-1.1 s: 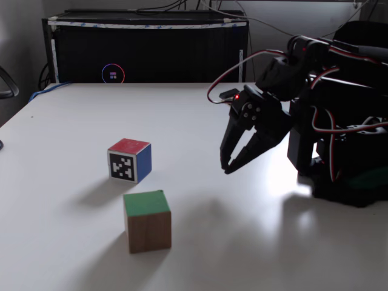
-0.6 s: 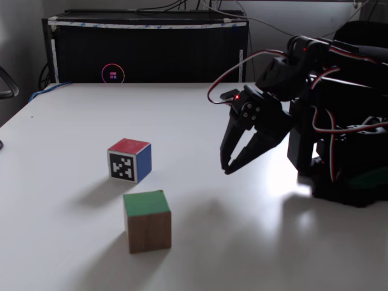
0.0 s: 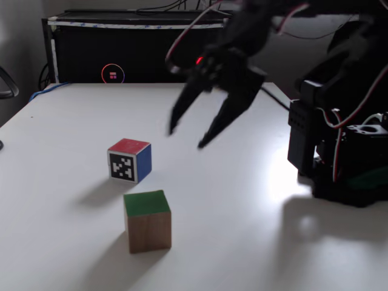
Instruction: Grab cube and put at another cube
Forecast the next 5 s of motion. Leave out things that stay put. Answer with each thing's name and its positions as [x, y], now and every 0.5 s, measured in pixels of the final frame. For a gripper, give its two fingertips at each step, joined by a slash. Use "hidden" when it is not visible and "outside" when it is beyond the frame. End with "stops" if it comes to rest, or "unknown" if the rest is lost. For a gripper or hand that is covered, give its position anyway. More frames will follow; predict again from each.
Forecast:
wooden cube with green top: [147, 221] [147, 221] [147, 221] [147, 221] [142, 176] [136, 120] [132, 101] [131, 115] [133, 119] [134, 126] [133, 130]
gripper: [196, 150]/[172, 139] [193, 173]/[137, 159] [182, 185]/[116, 178] [180, 211]/[114, 216] [174, 228]/[135, 231] [149, 132]/[117, 120] [145, 115]/[119, 103] [144, 125]/[118, 115] [146, 130]/[121, 121] [149, 138]/[121, 130] [150, 137]/[104, 124]

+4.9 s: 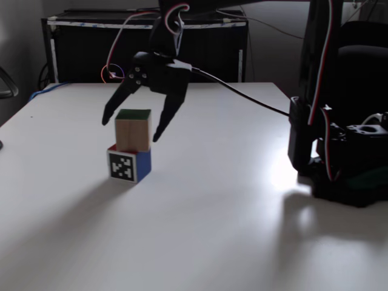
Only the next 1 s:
gripper: [151, 141]/[109, 131] [192, 86]/[143, 52] [206, 143]/[205, 143]

